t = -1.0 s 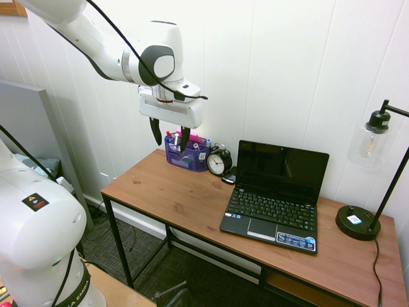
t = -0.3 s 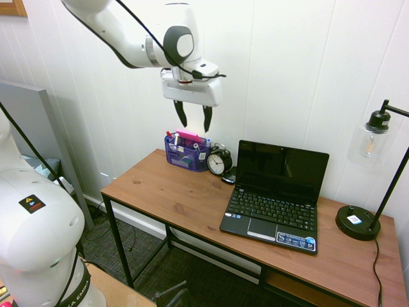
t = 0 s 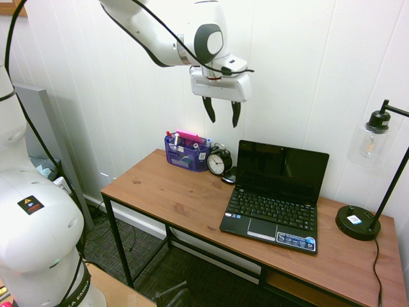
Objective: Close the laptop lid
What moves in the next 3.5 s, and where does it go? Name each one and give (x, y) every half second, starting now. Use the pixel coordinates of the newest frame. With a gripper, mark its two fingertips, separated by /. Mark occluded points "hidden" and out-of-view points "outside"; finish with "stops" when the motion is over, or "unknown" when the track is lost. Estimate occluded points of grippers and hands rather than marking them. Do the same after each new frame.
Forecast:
black laptop: (276, 196) (276, 196) (276, 196) (276, 196) (276, 198) (274, 205) (273, 213) (272, 218)
gripper: (235, 125)/(216, 120) (262, 130)/(242, 125) (277, 136)/(262, 132) (279, 143)/(273, 142) (280, 151)/(280, 151) (284, 164)/(284, 164) (287, 183)/(287, 183) (284, 204)/(284, 204)

